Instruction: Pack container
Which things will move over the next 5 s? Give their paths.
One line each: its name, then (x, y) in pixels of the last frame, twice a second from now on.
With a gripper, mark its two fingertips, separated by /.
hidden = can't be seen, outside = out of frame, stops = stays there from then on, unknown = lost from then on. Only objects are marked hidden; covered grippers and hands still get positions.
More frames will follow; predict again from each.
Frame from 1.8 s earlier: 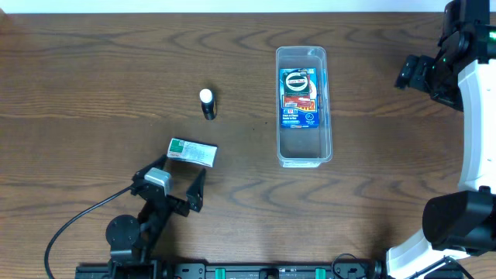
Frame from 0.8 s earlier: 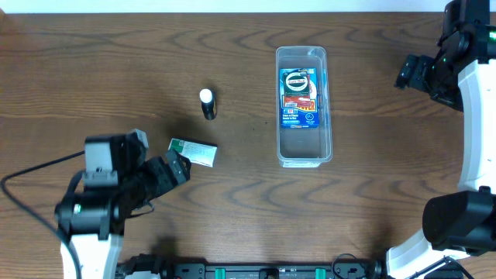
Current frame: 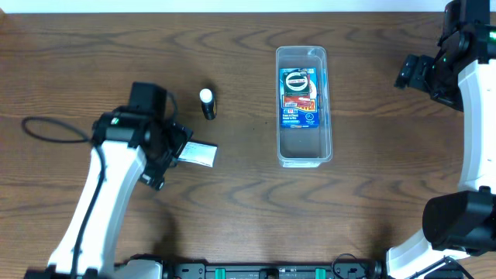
robot's left gripper: (161, 176)/(183, 141) (174, 171)/(191, 140) (177, 167)/(194, 137) (179, 177)/(195, 147) (179, 174)/(194, 144) (179, 173)/(195, 143) (182, 172)/(198, 142) (182, 174)/(198, 145) (182, 174)/(198, 145) (185, 169)/(194, 152) (186, 166)/(193, 155)

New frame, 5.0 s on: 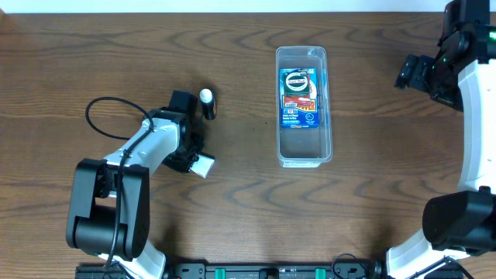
white and green medicine box: (192, 158) (186, 154) (197, 137) (232, 121) (285, 116) (290, 116) (296, 118) (299, 129) (303, 137) stops
robot's left gripper: (186, 166)/(193, 155) (181, 166)/(188, 155) (178, 142)/(186, 129) (232, 116)/(243, 107) (276, 114)/(294, 111) (279, 115)/(298, 113) (286, 118)/(305, 118) (285, 126)/(304, 126) (286, 132)/(312, 133) (281, 129)/(311, 130) (254, 109)/(292, 109)

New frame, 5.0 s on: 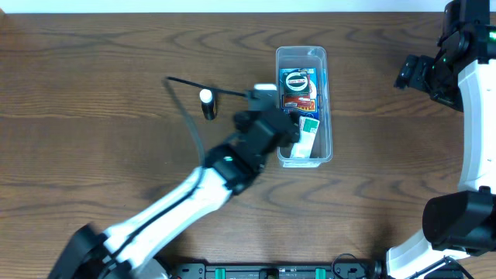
robot's left gripper: (254, 109)/(292, 109) (164, 119)/(204, 110) (176, 91)/(215, 87) (175, 91)/(212, 92) (182, 100)/(217, 102) (189, 99)/(223, 101) (191, 98)/(223, 101) (191, 99)/(223, 102) (193, 103)/(224, 105) (197, 102)/(221, 104) (201, 103)/(217, 104)

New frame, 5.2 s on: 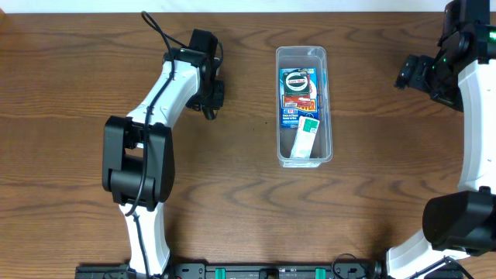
robot's left gripper: (203, 103)/(214, 104) (201, 100)/(212, 101) (241, 79)/(253, 82) (278, 104)/(291, 106) (288, 114)/(300, 114) (283, 123)/(295, 123) (283, 124)/(294, 124) (282, 124)/(294, 125) (286, 127)/(298, 128) (283, 130)/(295, 131) (281, 132)/(295, 133)

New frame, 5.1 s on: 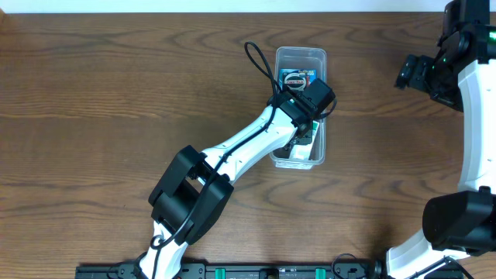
robot's left gripper: (280, 132)/(296, 133) (282, 121)/(303, 122) (243, 109)/(290, 111) (175, 154)/(227, 154) (171, 159)/(223, 160) (178, 163)/(227, 165) (182, 168)/(222, 176) (169, 189)/(205, 192) (169, 182)/(205, 186) (166, 161)/(202, 167) (157, 159)/(193, 163)

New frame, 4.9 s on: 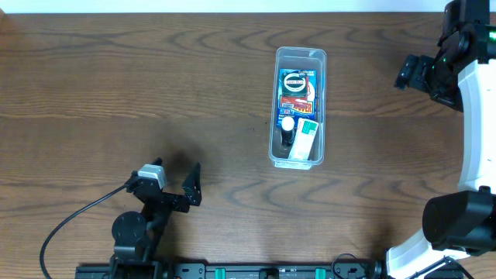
robot's left gripper: (160, 159)/(197, 164) (153, 155)/(190, 159) (147, 156)/(184, 158) stops
robot's right gripper: (404, 85)/(448, 101) (404, 85)/(448, 101) (404, 85)/(448, 101) (404, 85)/(448, 101) (404, 85)/(448, 101) (404, 85)/(448, 101) (404, 85)/(448, 101) (405, 84)/(449, 100) (417, 78)/(464, 96) (432, 69)/(487, 90) (413, 119)/(461, 135)

